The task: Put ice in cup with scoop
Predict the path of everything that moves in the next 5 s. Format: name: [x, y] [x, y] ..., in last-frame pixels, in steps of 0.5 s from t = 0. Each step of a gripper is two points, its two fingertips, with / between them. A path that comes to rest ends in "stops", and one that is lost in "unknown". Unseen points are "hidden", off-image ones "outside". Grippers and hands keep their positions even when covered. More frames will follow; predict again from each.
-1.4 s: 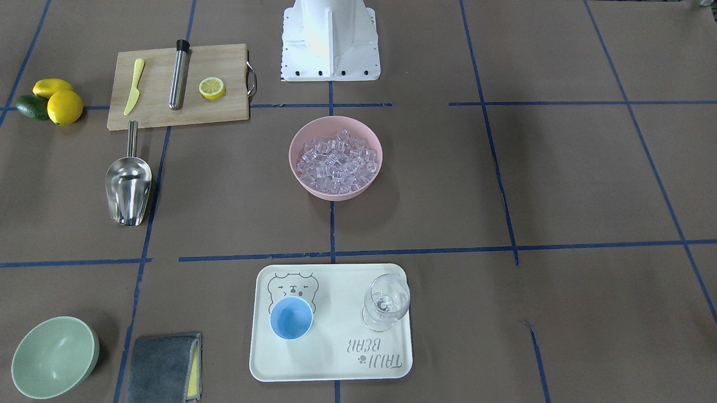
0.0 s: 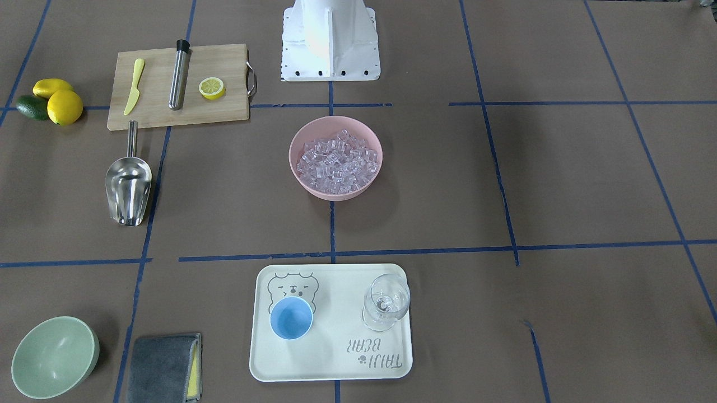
robot's left gripper: outside outside outside outside/[695, 167] [606, 203]/[577, 166] [494, 201]/[480, 164] [425, 190]/[421, 156] [397, 191]/[394, 158] [384, 185]/[382, 152] [377, 188]/[373, 156] [376, 189]/[372, 158]

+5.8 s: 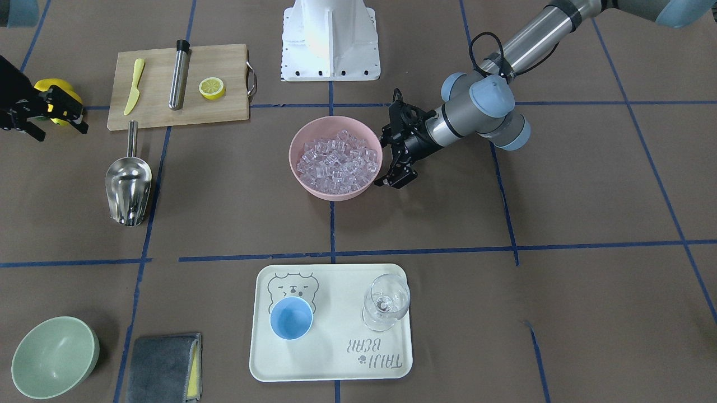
metal scoop: [129, 184] [129, 184] [129, 184] [123, 186] [116, 188] [126, 183] [150, 173] [172, 161] [193, 148] [224, 140] [255, 133]
robot's right gripper: [87, 131]/[47, 138] [140, 127]/[100, 132] [151, 129]/[114, 130] [155, 131]/[120, 132] [140, 136]/[132, 136] [131, 138]/[122, 139] [148, 129]/[138, 132] [148, 127]/[140, 133] [149, 124]/[142, 130] [180, 104]/[173, 110] [202, 88]/[195, 94]

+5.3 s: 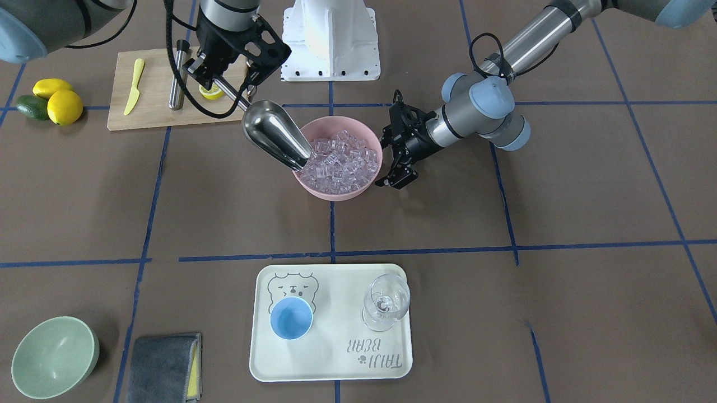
metal scoop: [271, 129] [290, 124] [298, 121] [300, 120] [309, 130] [317, 142] [321, 150] [321, 154] stops
robot's right gripper: [213, 81]/[206, 87] [232, 71]/[226, 77] [248, 65]/[241, 71] [249, 65]/[243, 71] [260, 85]/[255, 91] [267, 102]/[262, 108] [269, 115]/[264, 120] [273, 124]/[267, 130] [262, 122]/[257, 128] [262, 127]/[257, 133] [265, 128]/[260, 134]

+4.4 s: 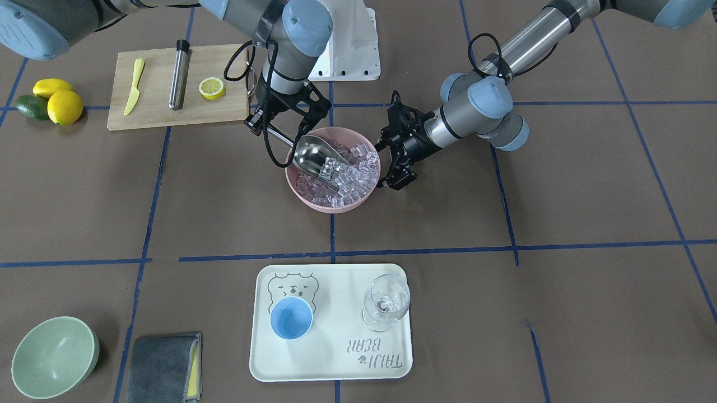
metal scoop: [320, 159] [320, 157] [320, 153] [320, 147] [306, 174] [285, 218] [266, 256] [255, 267] [243, 277] [246, 273] [248, 270]
portion of clear ice cubes: [342, 174] [340, 170] [339, 165] [339, 158] [323, 187] [299, 234] [277, 274] [265, 283] [252, 293] [255, 287] [264, 290]
robot's right gripper: [262, 127]/[256, 133] [265, 128]/[259, 134] [264, 123]/[259, 129] [264, 115]/[259, 121] [250, 121]/[242, 127] [237, 151]/[228, 157] [224, 191]/[213, 197] [204, 201]/[193, 207] [197, 203]/[187, 209] [195, 200]/[184, 207] [192, 195]/[181, 202]

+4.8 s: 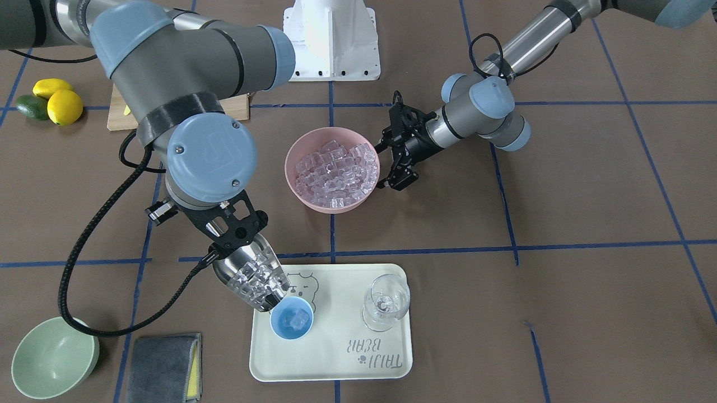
metal scoop: [249, 270] [245, 271] [243, 272] [234, 269] [193, 254] [153, 240] [112, 221] [74, 181] [78, 178] [89, 181] [102, 188]
portion of clear ice cubes: [258, 283] [279, 306] [292, 321] stops
robot's right gripper: [192, 195]/[182, 202] [189, 195]/[178, 202] [186, 195]/[175, 202] [186, 195]/[175, 202] [183, 191]/[171, 197] [172, 174]/[158, 177] [130, 132]/[116, 133] [100, 104]/[87, 104] [102, 112]/[91, 112] [117, 129]/[108, 128] [133, 141]/[124, 140]

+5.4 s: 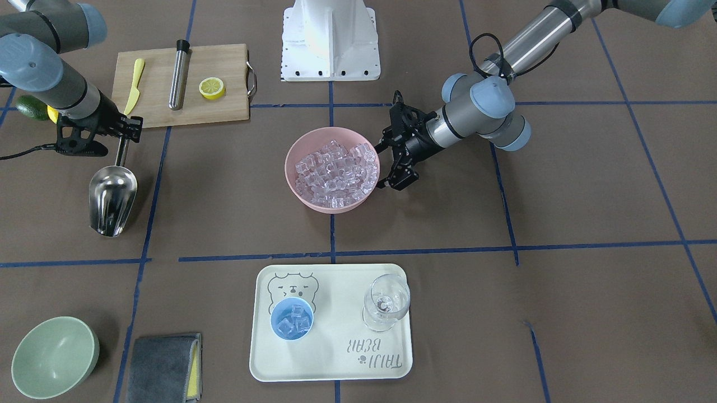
robot's left gripper: [375, 190]/[371, 159] [375, 190]/[371, 159] [376, 191]/[371, 159] [376, 191]/[371, 159] [376, 191]/[371, 159] [377, 192]/[372, 160] [382, 196]/[376, 164] [404, 214]/[393, 181] [454, 246]/[434, 211] [560, 281]/[526, 244] outside/[691, 245]
robot's right gripper: [138, 139]/[129, 139] [144, 138]/[136, 137] [149, 136]/[140, 136] [158, 137]/[132, 137] [149, 145]/[110, 145] [76, 161]/[31, 165] outside outside outside outside outside

